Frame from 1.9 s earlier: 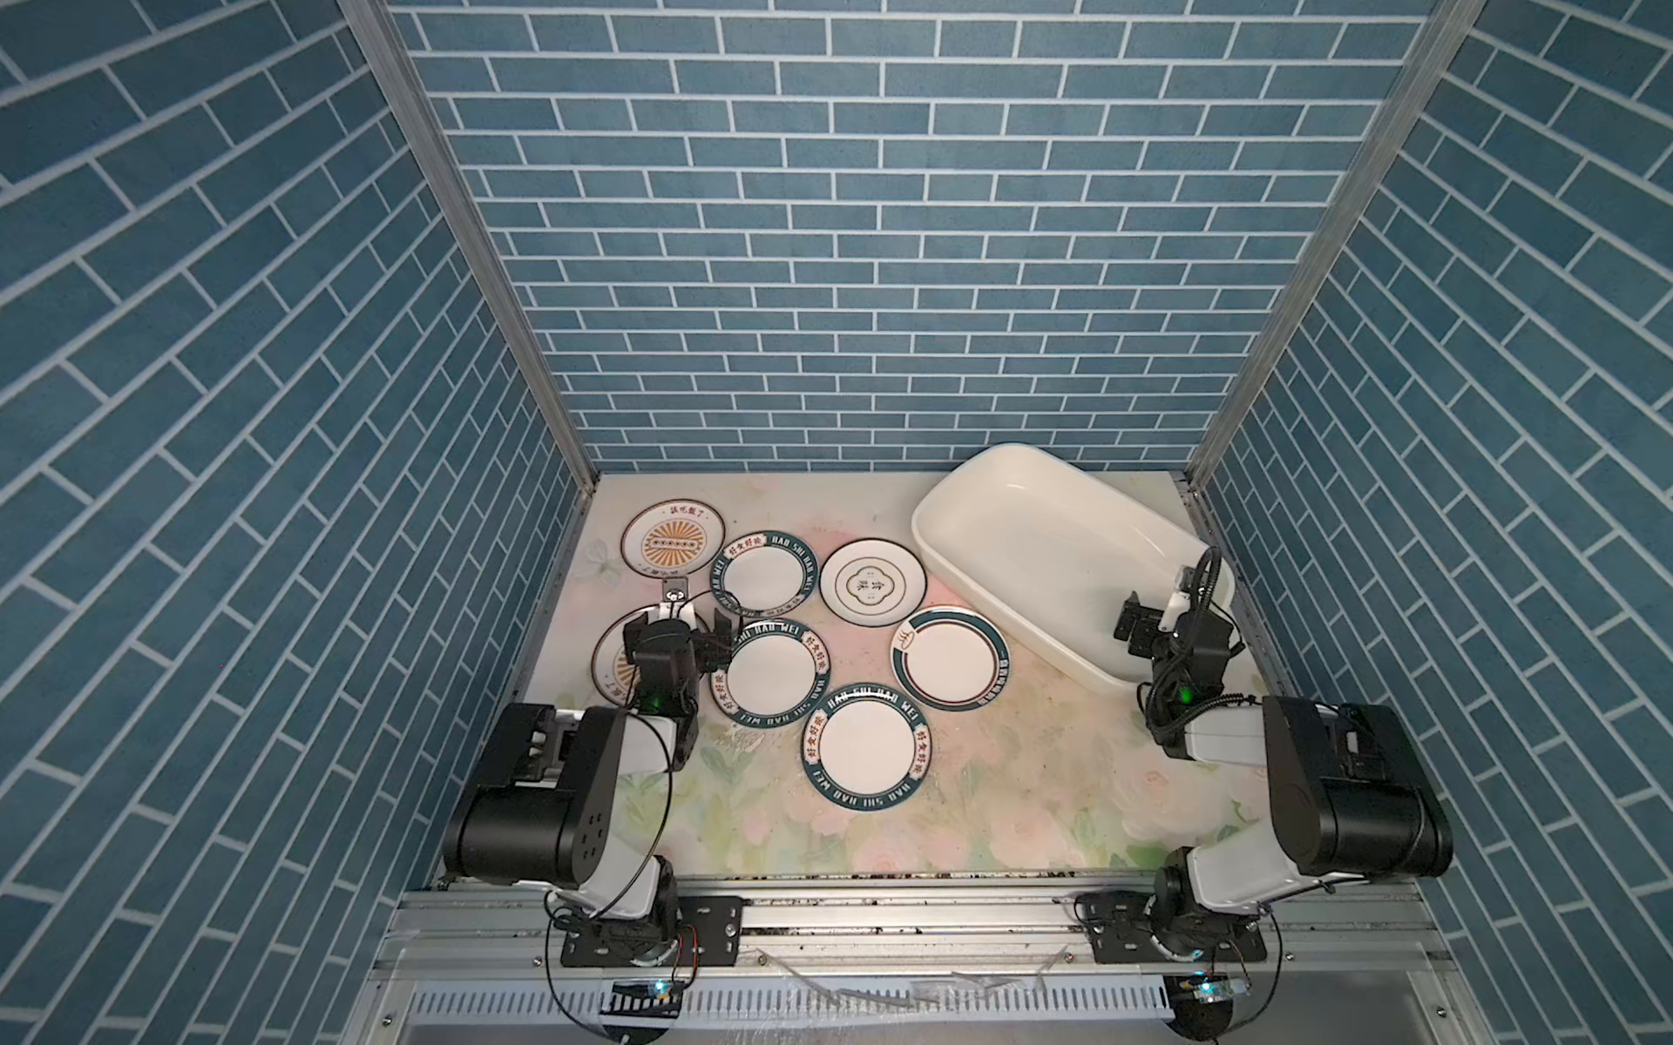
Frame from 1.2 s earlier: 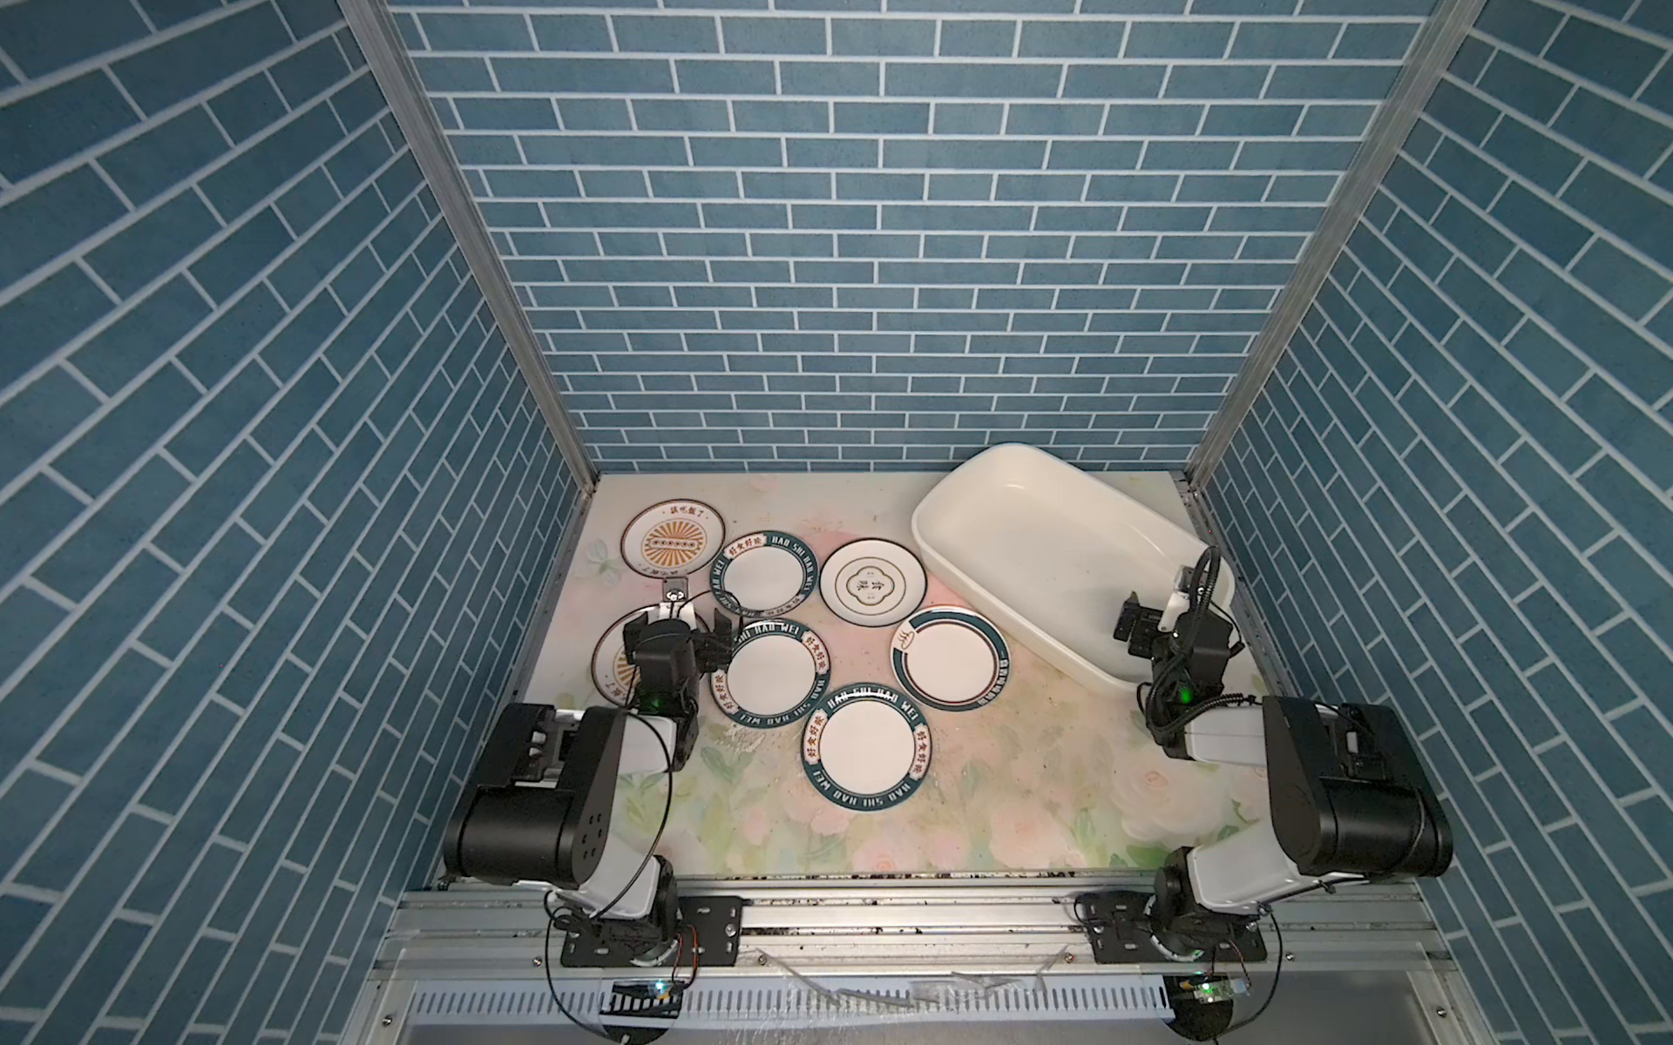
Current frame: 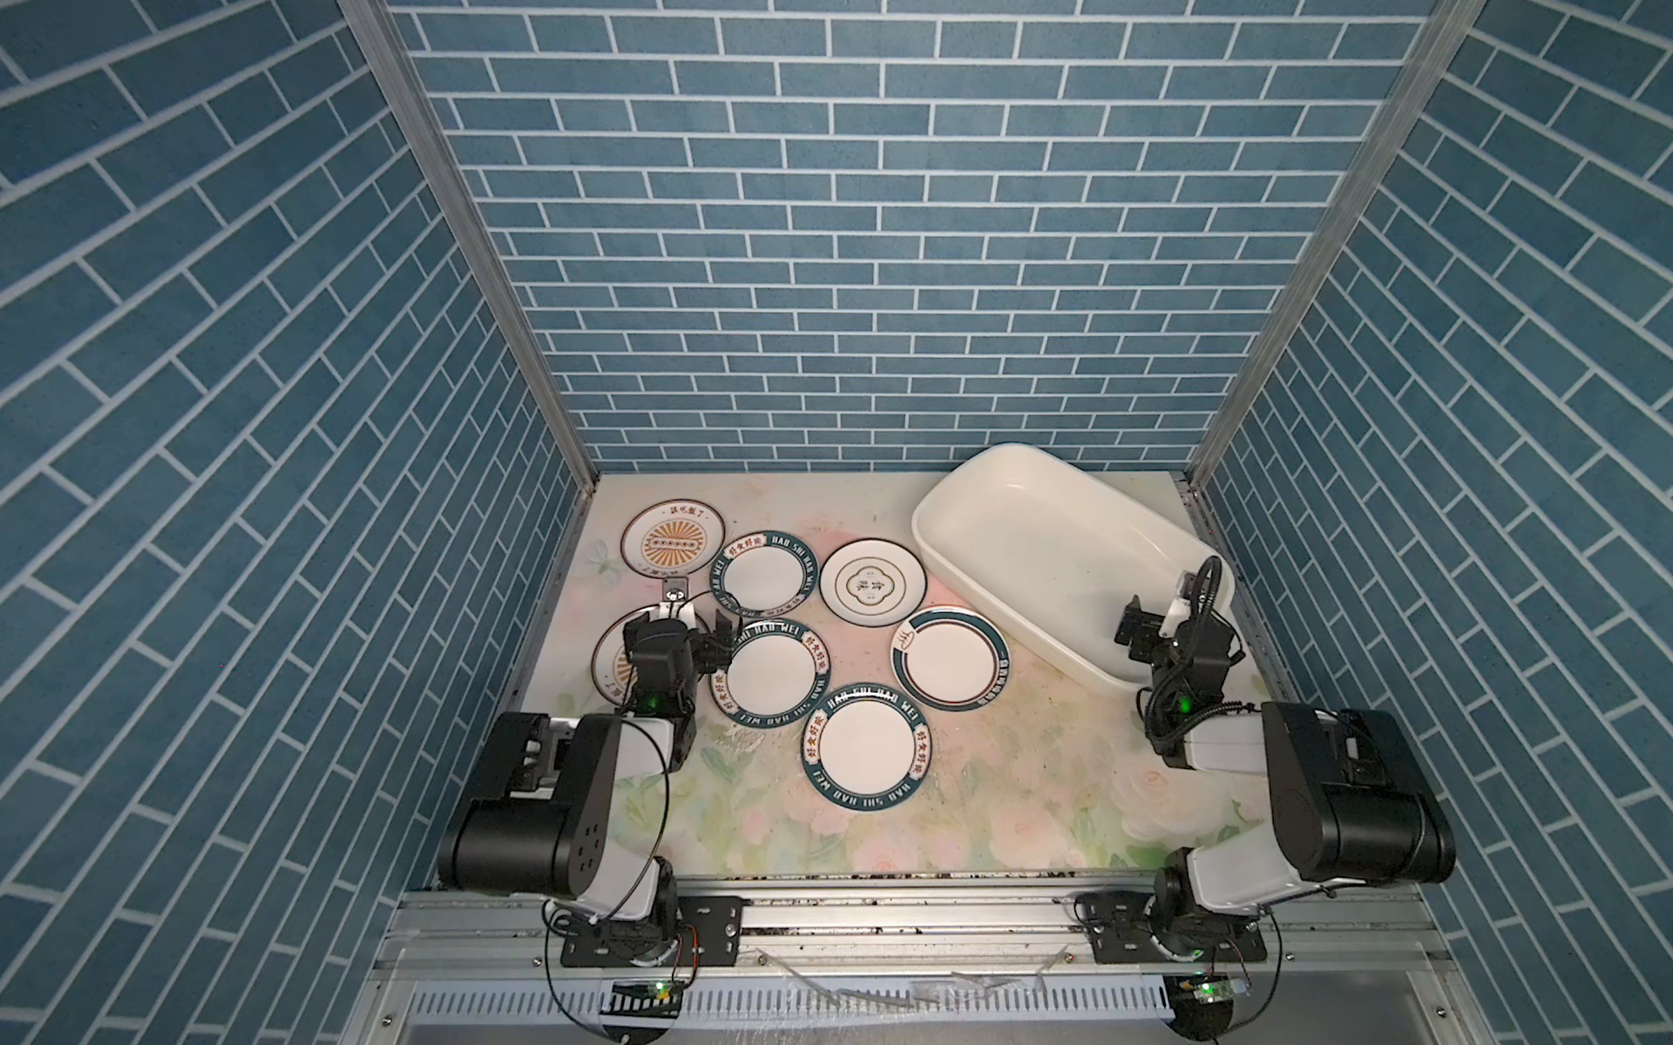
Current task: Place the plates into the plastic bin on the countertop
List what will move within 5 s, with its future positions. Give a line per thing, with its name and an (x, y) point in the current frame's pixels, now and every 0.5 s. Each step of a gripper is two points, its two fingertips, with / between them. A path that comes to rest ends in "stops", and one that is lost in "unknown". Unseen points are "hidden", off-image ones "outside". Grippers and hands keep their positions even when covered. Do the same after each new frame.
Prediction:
robot's left gripper: (650, 615)/(715, 614) (644, 571)/(714, 579) (660, 576)/(727, 595) (659, 558)/(728, 576) (674, 582)/(742, 593) (686, 600)/(751, 606) (719, 659)/(776, 647) (771, 710)/(820, 695) (786, 734)/(835, 721) (800, 752)/(850, 745) (812, 754)/(857, 750)
robot's right gripper: (1137, 601)/(1202, 616) (1139, 603)/(1205, 618) (1180, 561)/(1250, 588) (1092, 608)/(1152, 619) (1027, 729)/(1073, 742) (973, 733)/(1014, 745) (937, 754)/(971, 763) (921, 754)/(946, 761) (917, 751)/(935, 757) (910, 754)/(927, 760) (904, 749)/(917, 756)

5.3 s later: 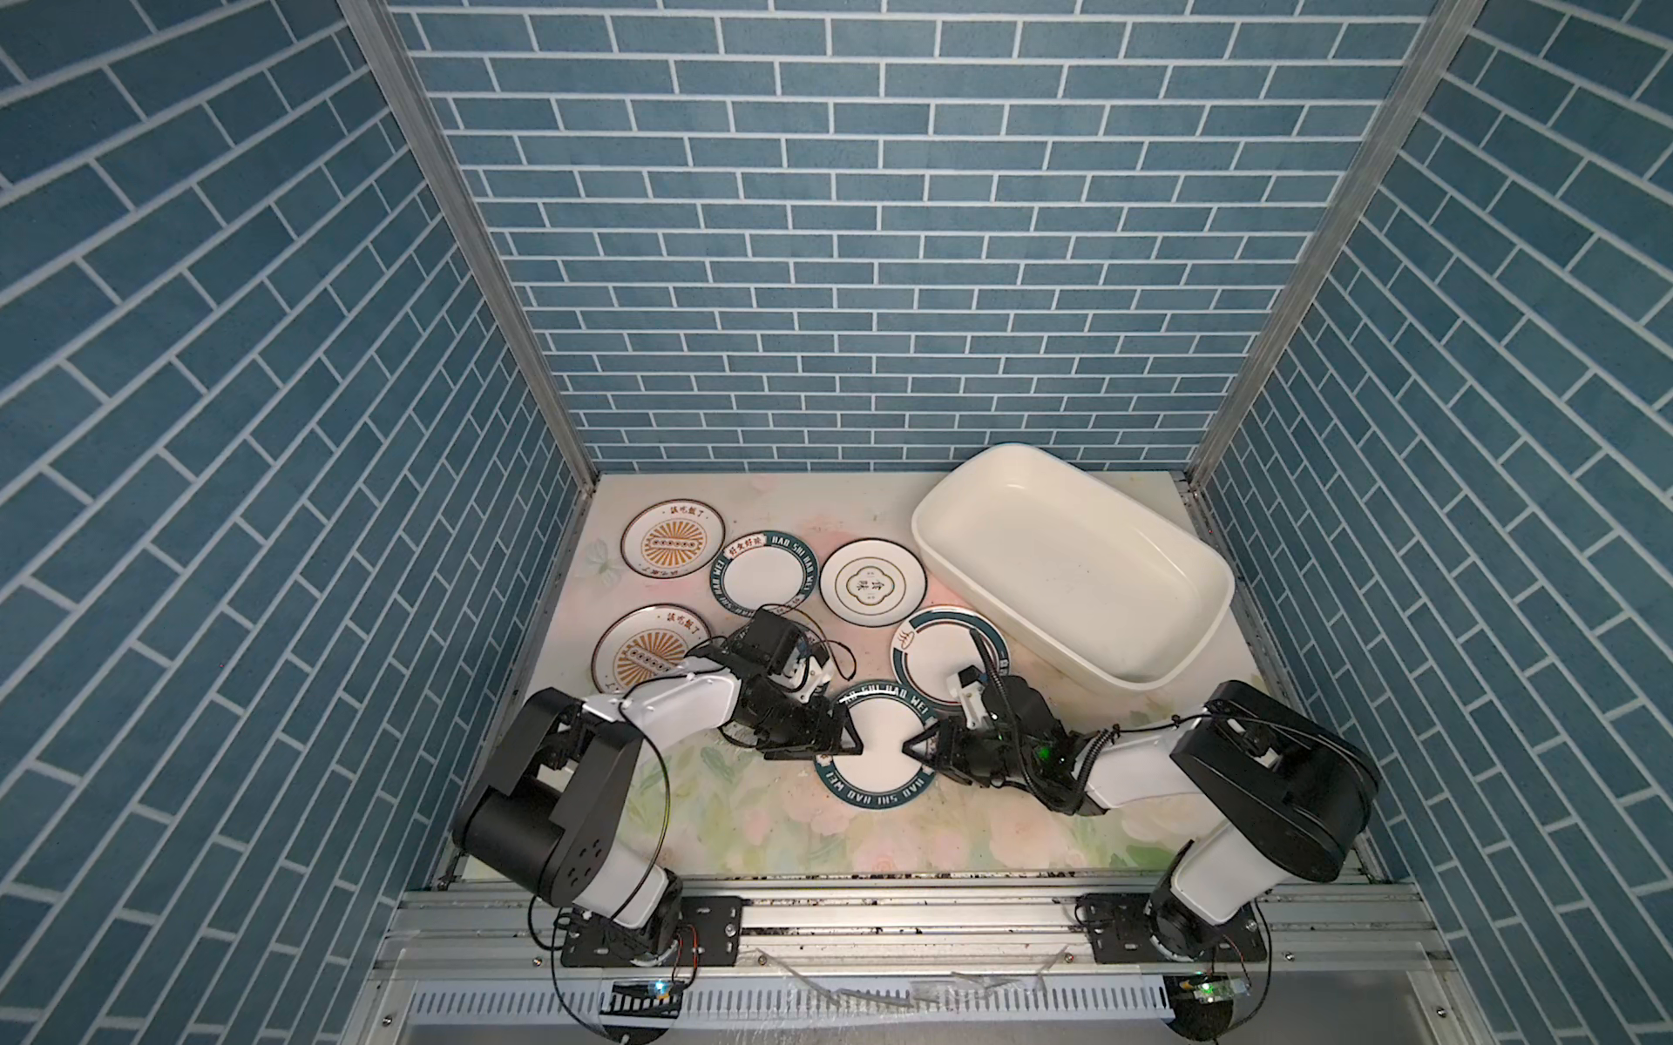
green-rimmed lettered plate: (876, 745) (879, 741) (882, 737) (884, 726) (896, 665) (945, 561) (1005, 516) (1027, 525) (1025, 533) stops
robot's left gripper: (818, 754)/(861, 750) (822, 753)/(865, 750) (823, 751)/(867, 751) (803, 713)/(849, 719) (748, 642)/(798, 643) (730, 635)/(782, 635) stops
robot's right gripper: (904, 749)/(914, 756) (902, 748)/(908, 752) (899, 740)/(902, 743) (903, 737)/(906, 739) (910, 681)/(913, 683) (959, 551)/(961, 554) (1029, 519)/(1030, 523) (1036, 540)/(1037, 544) (1032, 543)/(1033, 547) (1025, 547)/(1028, 554) (1024, 555)/(1033, 571)

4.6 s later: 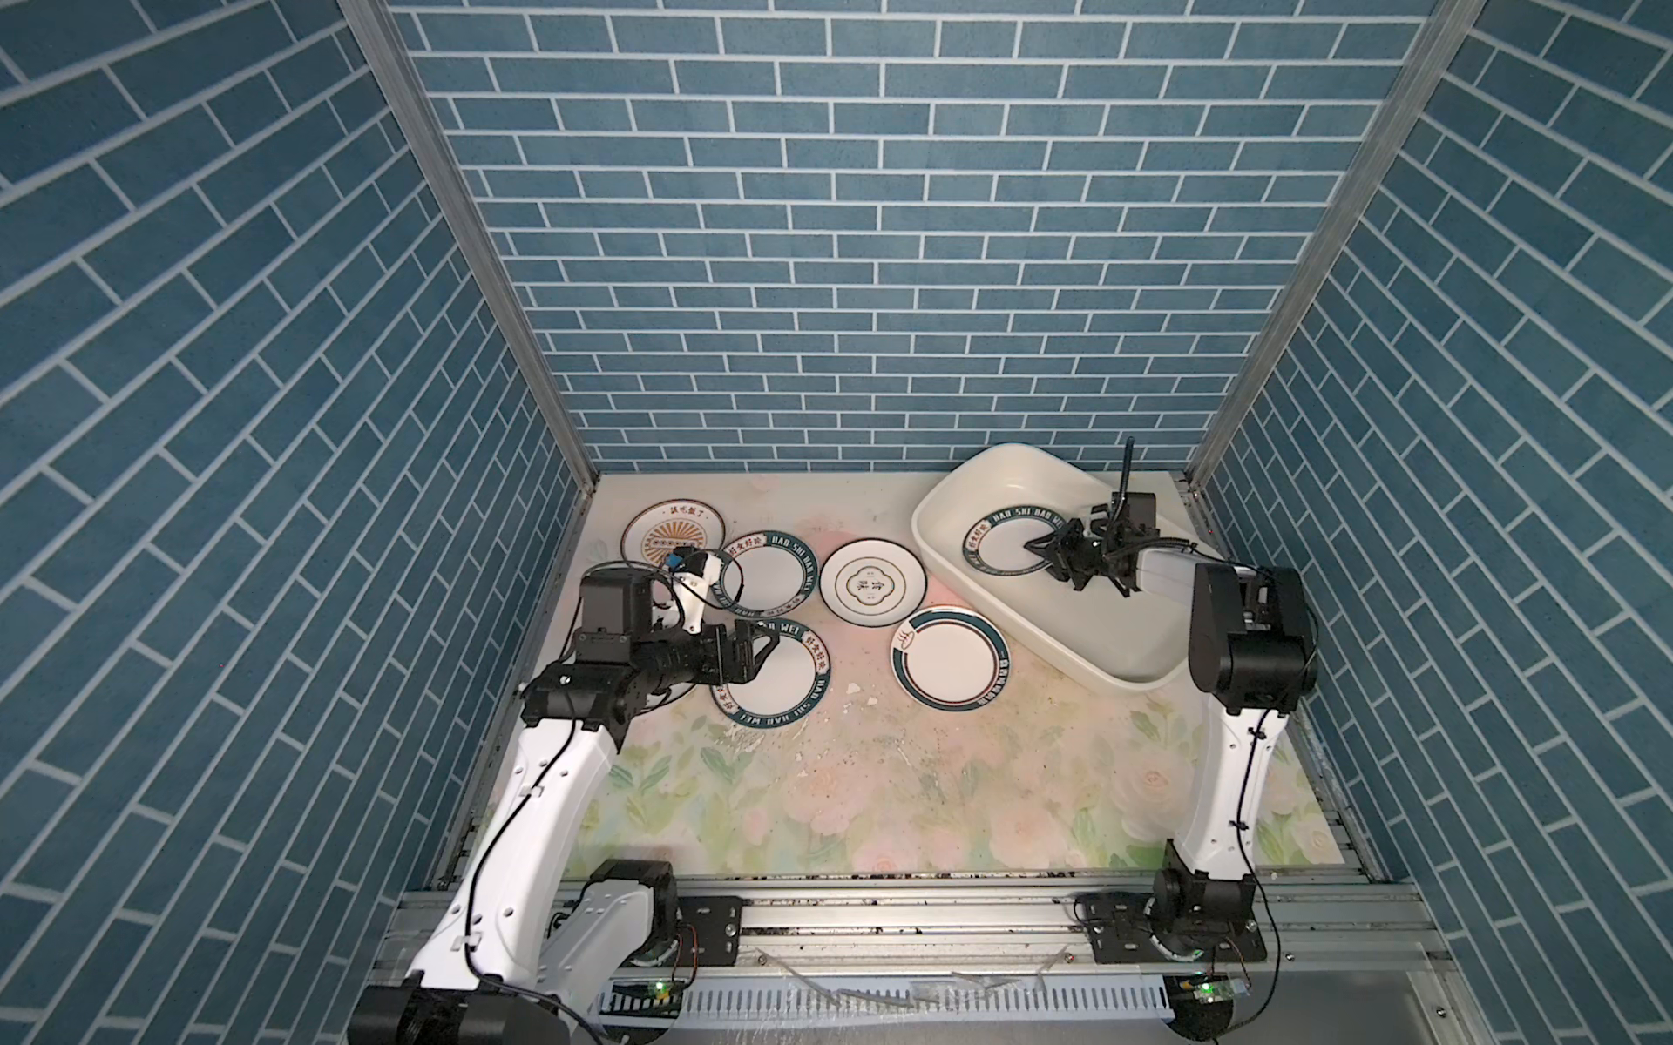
robot's left gripper: (724, 634)/(777, 636) (724, 634)/(777, 637) (723, 633)/(777, 636) (723, 632)/(777, 636) (724, 637)/(778, 640) (702, 644)/(761, 640) (701, 672)/(758, 658) (707, 698)/(763, 679) (711, 706)/(765, 687) (717, 696)/(770, 680) (743, 687)/(793, 677)
robot's right gripper: (1025, 546)/(1029, 554) (1024, 554)/(1034, 570) (1018, 540)/(1030, 558) (1016, 552)/(1032, 570) (1026, 567)/(1046, 583) (1060, 501)/(1082, 515) (968, 629)/(986, 634) (927, 658)/(943, 663) (908, 663)/(925, 668) stops

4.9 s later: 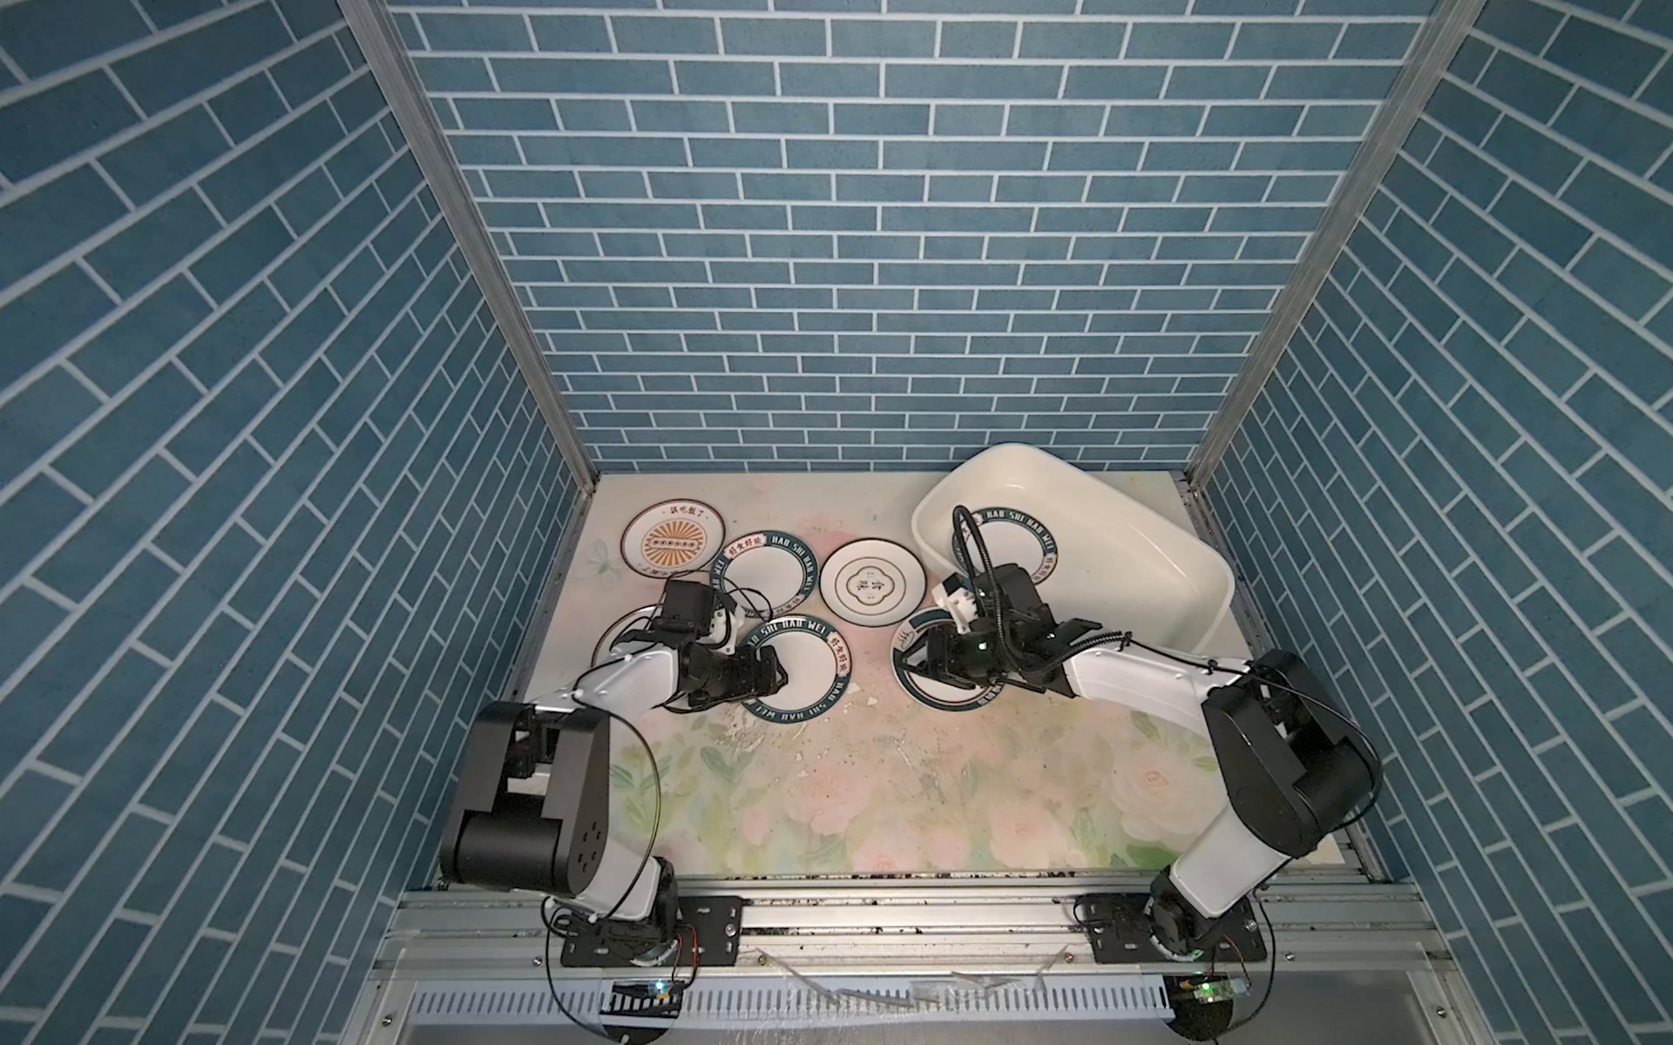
green-rimmed lettered plate: (792, 669) (809, 670) (826, 671) stops
robot's left gripper: (736, 692)/(786, 680) (762, 679)/(812, 678) (758, 652)/(810, 653) (761, 642)/(812, 643) (766, 643)/(814, 644) (769, 645)/(816, 646) (772, 650)/(818, 651) stops
robot's right gripper: (898, 663)/(916, 670) (894, 664)/(913, 671) (885, 684)/(904, 690) (870, 704)/(890, 711) (860, 691)/(878, 699) (854, 679)/(871, 689) (849, 674)/(865, 685) (845, 669)/(860, 678) stops

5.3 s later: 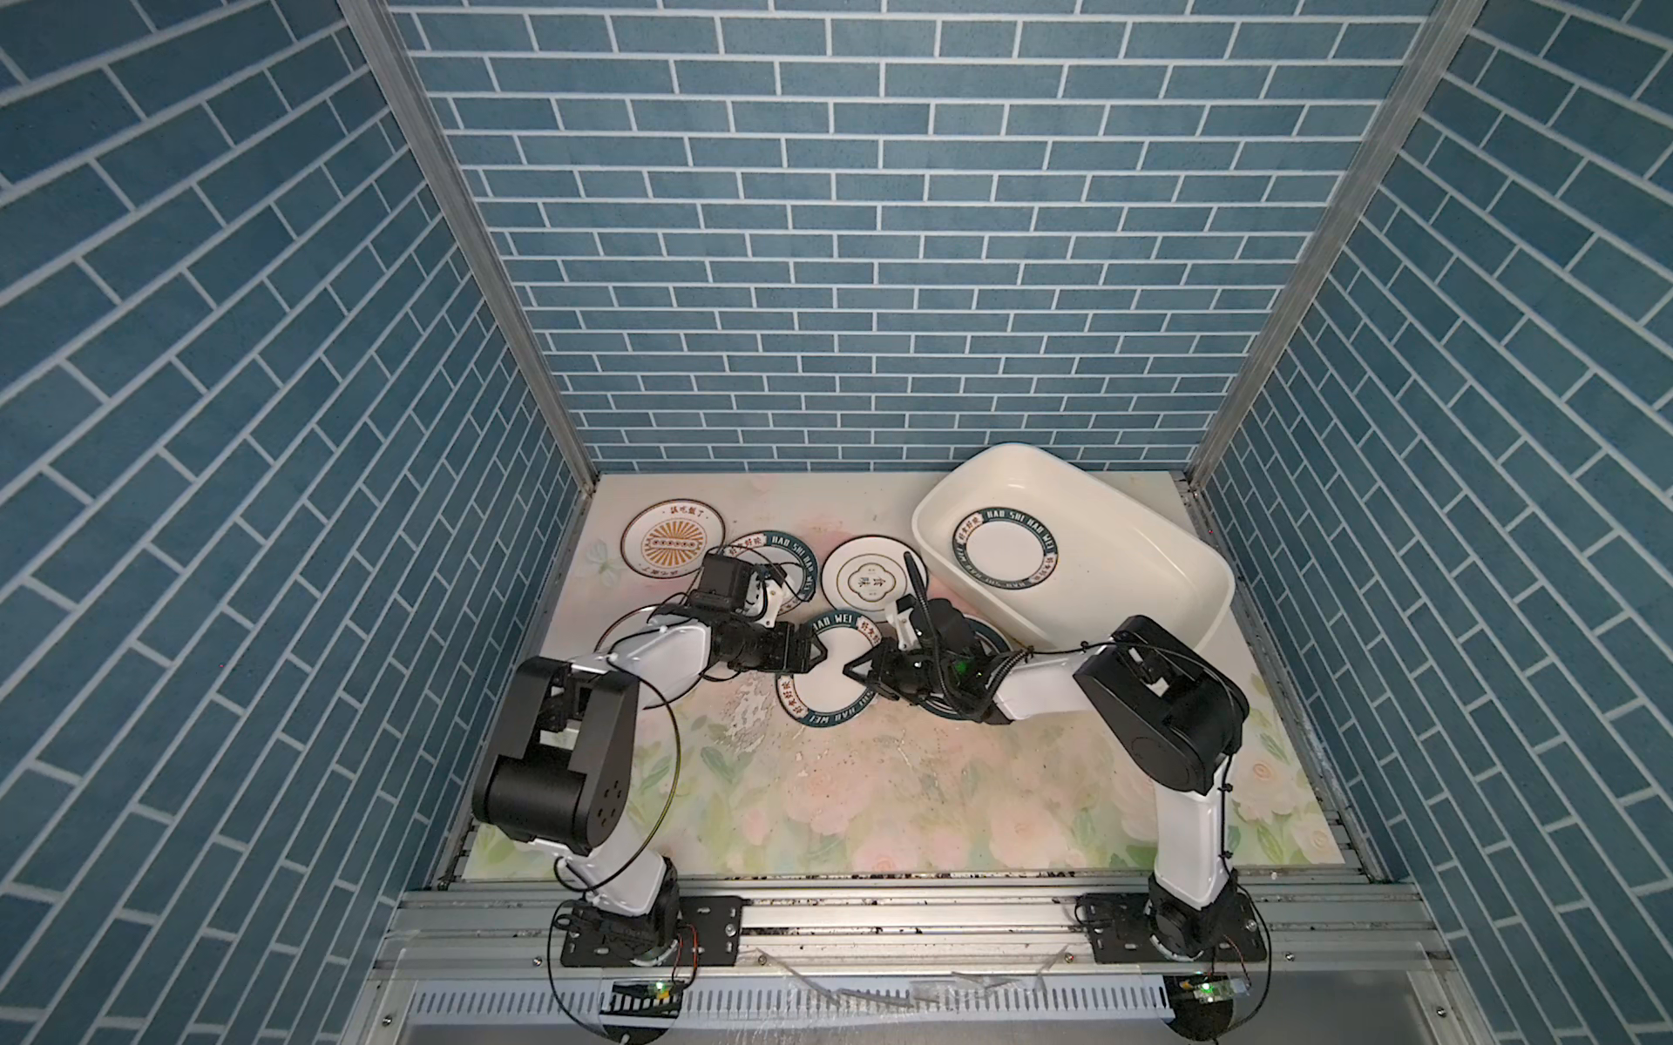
green-rimmed lettered plate: (831, 669) (829, 657) (841, 580) (917, 506) (1001, 501) (1037, 537) (1030, 554) stops
robot's left gripper: (780, 654)/(825, 654) (721, 554)/(771, 553) (699, 552)/(752, 549) (699, 557)/(752, 552) (705, 567)/(756, 561) stops
robot's right gripper: (845, 671)/(848, 673) (845, 659)/(849, 661) (854, 582)/(857, 585) (929, 511)/(931, 514) (1010, 511)/(1012, 515) (1048, 549)/(1050, 554) (1044, 562)/(1046, 567) stops

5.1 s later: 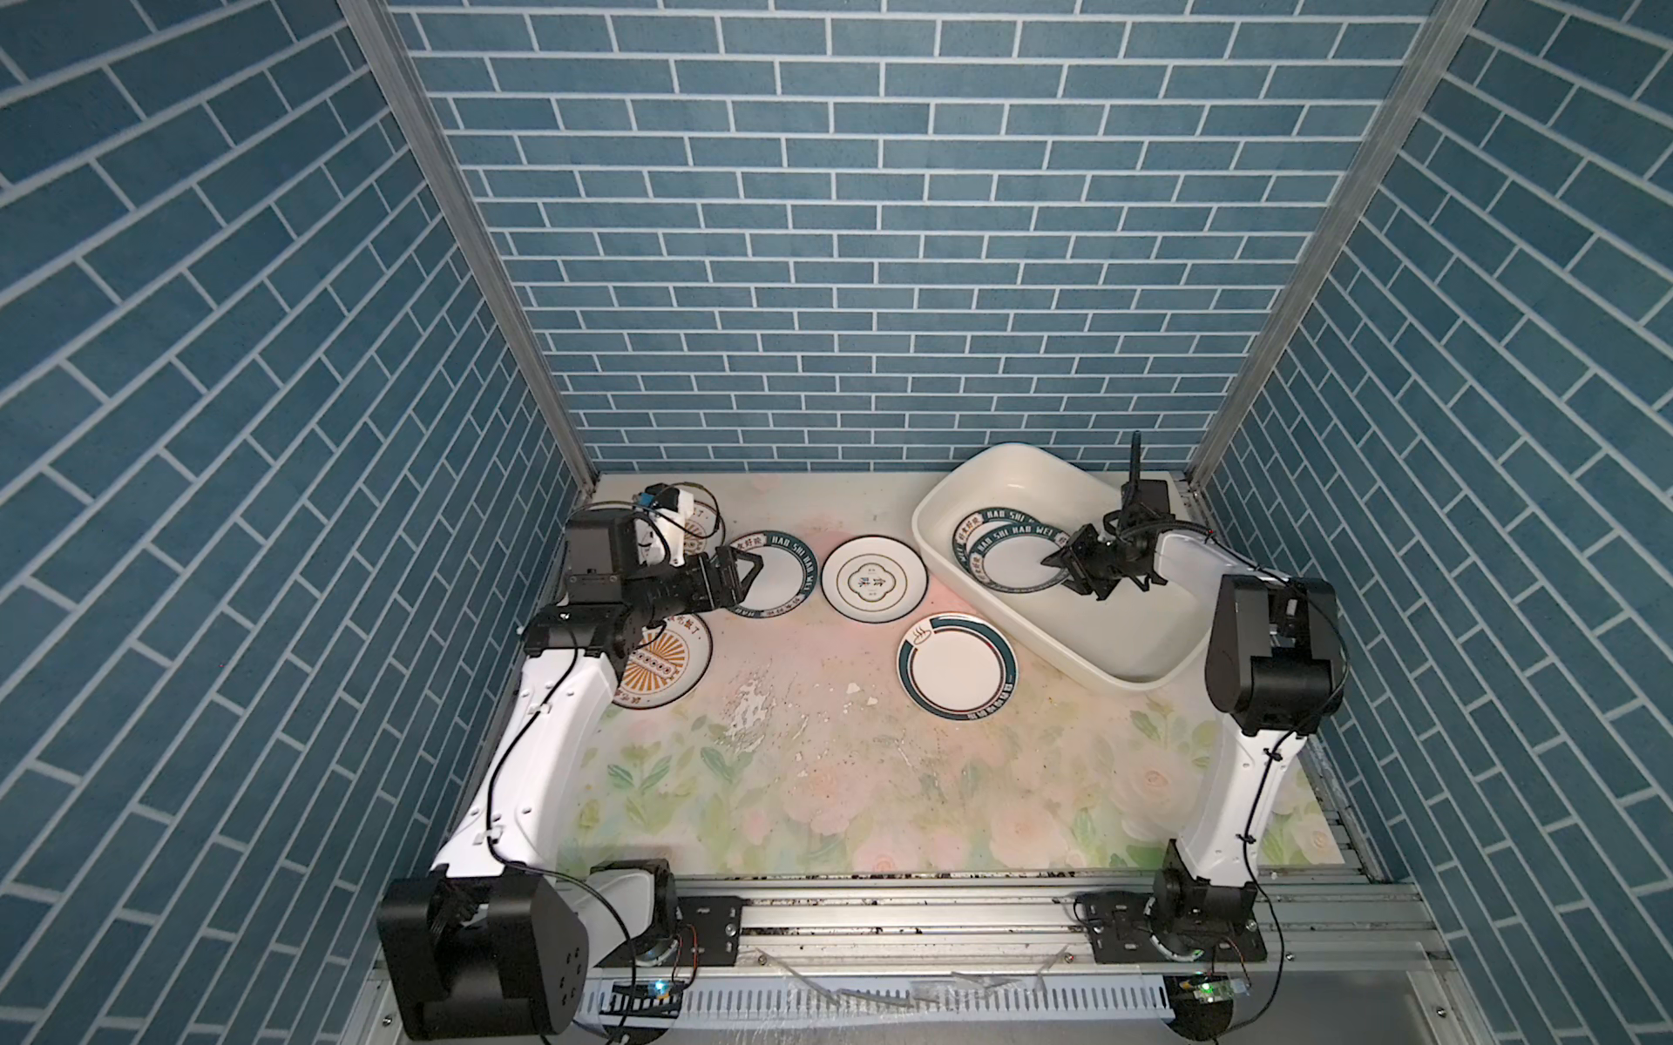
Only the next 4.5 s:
robot's left gripper: (711, 569)/(760, 561) (711, 569)/(760, 561) (711, 569)/(760, 561) (713, 573)/(761, 565) (712, 573)/(761, 565) (728, 601)/(777, 592) (776, 623)/(823, 620) (798, 617)/(844, 616) (803, 618)/(850, 620) (845, 632)/(890, 637)
robot's right gripper: (1042, 563)/(1051, 576) (1029, 551)/(1039, 563) (1029, 560)/(1039, 573) (1037, 568)/(1049, 580) (1038, 568)/(1050, 580) (1065, 518)/(1077, 530) (1031, 671)/(1045, 677) (1027, 743)/(1045, 752) (1011, 710)/(1030, 719) (1002, 690)/(1021, 700)

